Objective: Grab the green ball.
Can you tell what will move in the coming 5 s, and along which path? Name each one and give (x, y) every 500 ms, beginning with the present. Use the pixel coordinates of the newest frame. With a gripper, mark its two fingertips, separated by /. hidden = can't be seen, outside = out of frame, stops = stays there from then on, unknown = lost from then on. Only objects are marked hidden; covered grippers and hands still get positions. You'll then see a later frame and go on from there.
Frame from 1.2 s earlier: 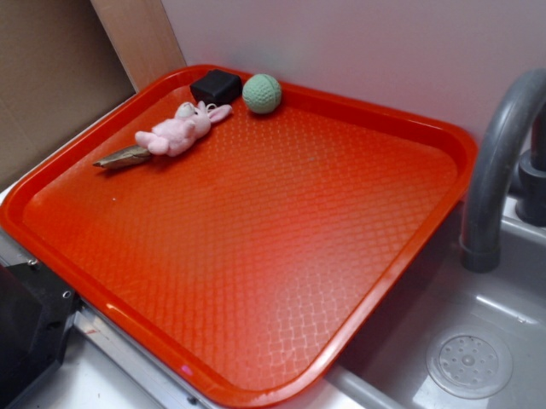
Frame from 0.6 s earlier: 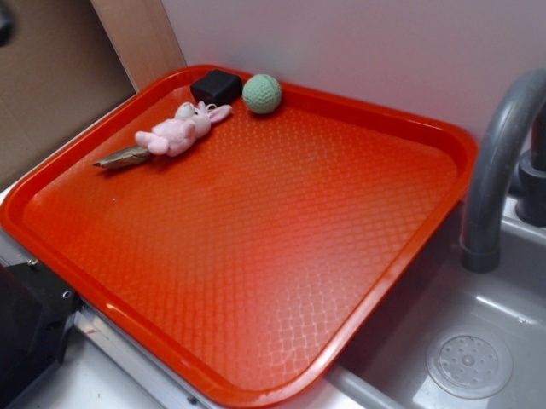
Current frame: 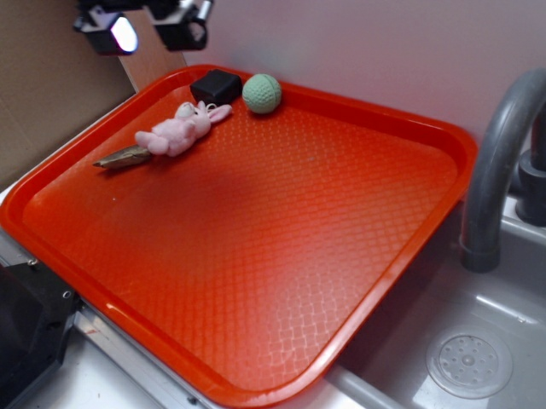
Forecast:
green ball: (262, 94) (262, 94) (262, 94) (262, 94) (263, 94) (266, 94) (267, 95) (265, 94) (252, 87) (237, 78) (221, 69)
black robot gripper: (125, 48)/(176, 44) (154, 67)/(202, 59) (164, 71)/(211, 61) (188, 83)/(234, 72) (210, 96)/(256, 91) (219, 99)/(264, 93) (230, 101)/(274, 95) (237, 94)/(281, 89) (225, 85)/(267, 81) (210, 76)/(248, 74) (195, 67)/(229, 66)

